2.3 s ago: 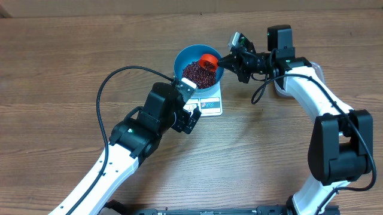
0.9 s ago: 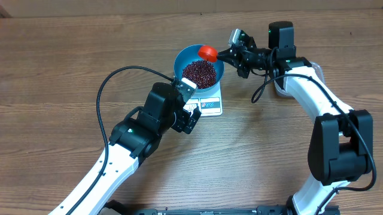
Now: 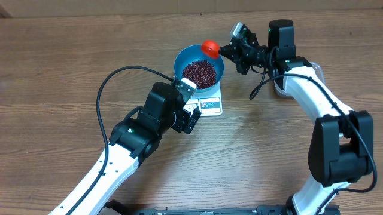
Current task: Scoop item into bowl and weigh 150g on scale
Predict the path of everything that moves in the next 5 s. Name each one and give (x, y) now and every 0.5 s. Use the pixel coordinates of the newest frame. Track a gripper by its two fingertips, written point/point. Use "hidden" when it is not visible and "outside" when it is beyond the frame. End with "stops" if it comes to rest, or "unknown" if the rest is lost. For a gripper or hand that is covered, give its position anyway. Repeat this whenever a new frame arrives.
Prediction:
red measuring scoop: (212, 50) (229, 38) (282, 53) hidden hidden (308, 84) (308, 85) (303, 85) (297, 85) (296, 84) (297, 82)
robot's right gripper: (221, 49)/(221, 49) (238, 39)/(238, 39) (285, 55)/(285, 55) (309, 66)/(309, 66) (308, 67)/(308, 67) (309, 73)/(309, 73) (312, 71)/(312, 71) (306, 75)/(306, 75) (290, 77)/(290, 77) (288, 77)/(288, 77) (302, 78)/(302, 78)

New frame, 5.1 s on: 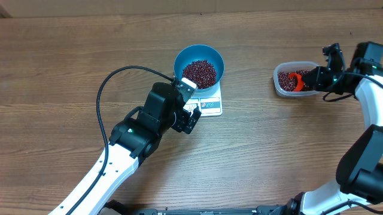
red measuring scoop: (297, 81) (304, 79) (302, 78) (286, 75) (264, 71) (243, 66) (221, 62) (214, 63) stops
robot's right gripper: (304, 78)/(304, 78) (316, 76)/(316, 76) (315, 75)/(315, 75) (302, 73)/(302, 73) (261, 63)/(261, 63) (235, 58)/(235, 58) (231, 57)/(231, 57) (223, 59)/(223, 59) stops

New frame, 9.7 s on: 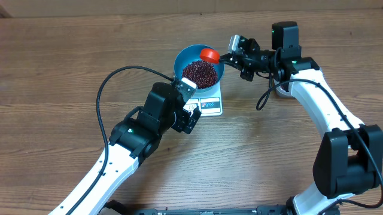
red measuring scoop: (212, 56) (250, 59) (288, 62) (304, 70) (301, 79) (296, 82) (293, 82) (291, 82) (296, 75) (295, 75) (303, 74)
robot's right gripper: (221, 59)/(221, 59) (228, 55)/(228, 55) (291, 54)/(291, 54) (313, 65)/(313, 65) (306, 77)/(306, 77) (301, 81)/(301, 81) (292, 80)/(292, 80) (297, 81)/(297, 81) (303, 72)/(303, 72) (303, 72)/(303, 72) (315, 73)/(315, 73)

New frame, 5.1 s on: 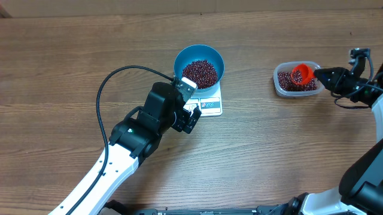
red measuring scoop: (304, 74) (266, 68) (226, 68) (211, 63) (215, 57) stops
robot's right gripper: (315, 73)/(315, 73) (284, 66)/(284, 66) (233, 67)/(233, 67) (221, 58)/(221, 58) (224, 55)/(224, 55) stops

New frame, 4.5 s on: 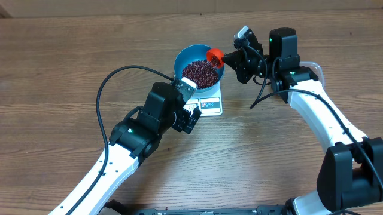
red measuring scoop: (217, 58) (217, 58) (214, 58) (210, 59) (238, 59) (274, 59) (299, 59) (308, 59) (314, 59) (311, 70) (295, 83)
robot's right gripper: (224, 58)/(224, 58) (224, 58)/(224, 58) (224, 58)/(224, 58) (219, 58)/(219, 58) (251, 48)/(251, 48) (298, 52)/(298, 52) (318, 56)/(318, 56) (325, 59)/(325, 59) (312, 60)/(312, 60) (311, 73)/(311, 73) (295, 76)/(303, 79)

